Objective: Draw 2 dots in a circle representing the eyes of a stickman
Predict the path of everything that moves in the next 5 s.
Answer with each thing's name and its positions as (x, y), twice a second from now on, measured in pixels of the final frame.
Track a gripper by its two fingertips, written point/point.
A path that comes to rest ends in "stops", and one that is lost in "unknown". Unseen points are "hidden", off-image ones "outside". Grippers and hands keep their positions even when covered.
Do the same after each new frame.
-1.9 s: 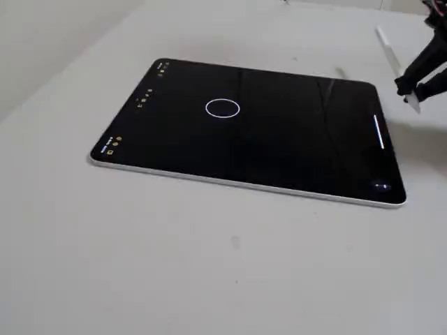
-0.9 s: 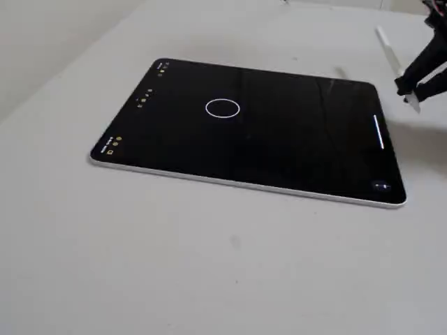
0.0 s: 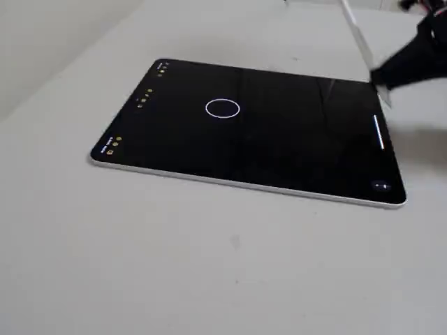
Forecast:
white stylus: (365, 49) (302, 49) (240, 38) (223, 41) (207, 44) (203, 46) (203, 46) (204, 45) (204, 33) (204, 22) (204, 24)
black robot gripper: (373, 75)/(376, 82) (308, 74)/(308, 81) (243, 64)/(240, 72) (228, 68)/(225, 77) (214, 72)/(210, 82) (211, 73)/(207, 84) (211, 73)/(208, 85) (211, 72)/(208, 83) (210, 63)/(207, 72) (209, 53)/(206, 61) (210, 54)/(207, 63)

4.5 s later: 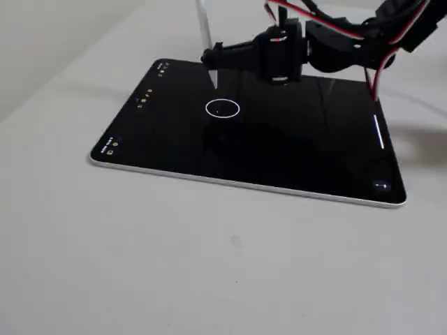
white stylus: (204, 22) (204, 24) (207, 34) (207, 38) (207, 39) (208, 40) (211, 30) (215, 1) (213, 20) (212, 31) hidden
black robot gripper: (209, 53)/(206, 61) (210, 54)/(207, 63) (215, 64)/(213, 73) (216, 68)/(213, 77) (216, 68)/(213, 78) (217, 69)/(214, 78) (216, 57)/(213, 65) (216, 13)/(213, 21) (217, 44)/(215, 52) (220, 61)/(217, 70) outside

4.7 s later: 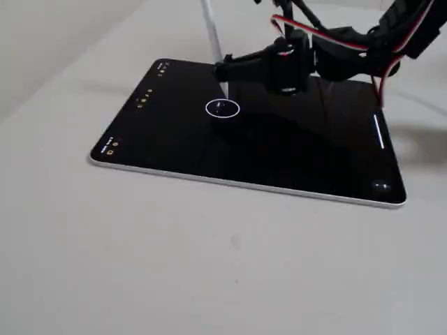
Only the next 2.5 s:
white stylus: (212, 34) hidden hidden hidden (386, 29) (396, 60)
black robot gripper: (221, 64)/(218, 73) outside outside outside (390, 43)/(400, 59) (393, 72)/(406, 86)

